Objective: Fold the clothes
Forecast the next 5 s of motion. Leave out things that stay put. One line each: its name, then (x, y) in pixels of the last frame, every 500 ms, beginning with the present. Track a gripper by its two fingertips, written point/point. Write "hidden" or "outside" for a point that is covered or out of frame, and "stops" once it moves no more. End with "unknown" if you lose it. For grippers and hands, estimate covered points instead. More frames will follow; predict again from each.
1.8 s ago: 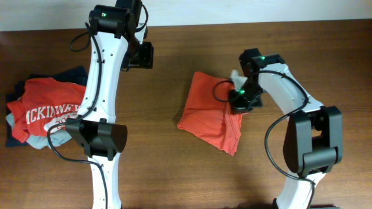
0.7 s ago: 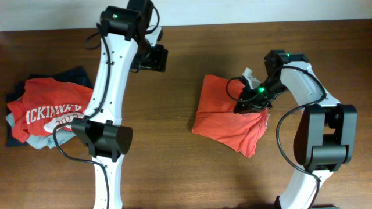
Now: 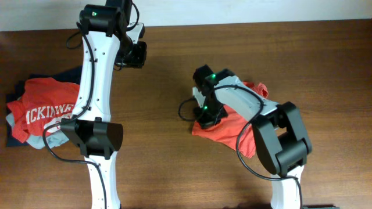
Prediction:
folded orange-red shirt: (231, 117) (231, 117) (230, 114) (230, 114) (231, 116) (236, 121) (204, 100) (124, 72) (80, 82) (52, 98) (48, 99)
robot's left gripper: (135, 65)/(142, 66) (133, 62)/(152, 64) (183, 86)/(201, 90) (191, 97)/(210, 102) (205, 103)/(222, 105) (226, 111)/(227, 112) (198, 99)/(200, 99) (105, 59)/(107, 58) (38, 78)/(40, 76) (38, 122)/(44, 112) outside
robot's right gripper: (203, 128)/(205, 128) (198, 127)/(201, 125) (248, 98)/(254, 99) (240, 115)/(240, 115) (240, 115)/(240, 115) (242, 116)/(242, 116) (253, 101)/(255, 101) (256, 96)/(258, 97) stops

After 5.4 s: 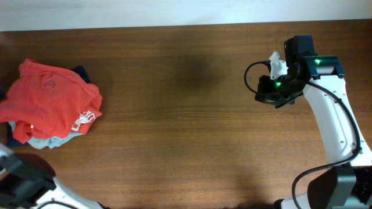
robot's left gripper: (7, 98)/(7, 98) (34, 123)/(34, 123) (15, 53)/(28, 51) (57, 58)/(100, 75) (57, 61)/(100, 77) stops
robot's right gripper: (256, 98)/(258, 99) (254, 99)/(257, 99) (246, 75)/(251, 76) (251, 84)/(278, 72) (259, 90)/(289, 77) (258, 100)/(288, 89) (258, 96)/(288, 86) (264, 72)/(301, 49) (248, 130)/(277, 111) (240, 145)/(266, 128) (240, 143)/(266, 126)

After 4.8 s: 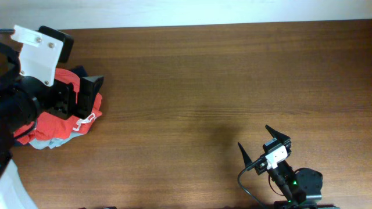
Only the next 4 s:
robot's left gripper: (56, 61)/(100, 78) (56, 61)/(100, 78) (57, 65)/(100, 81) (87, 103)/(123, 117) (102, 132)/(134, 144) (107, 133)/(137, 143) stops

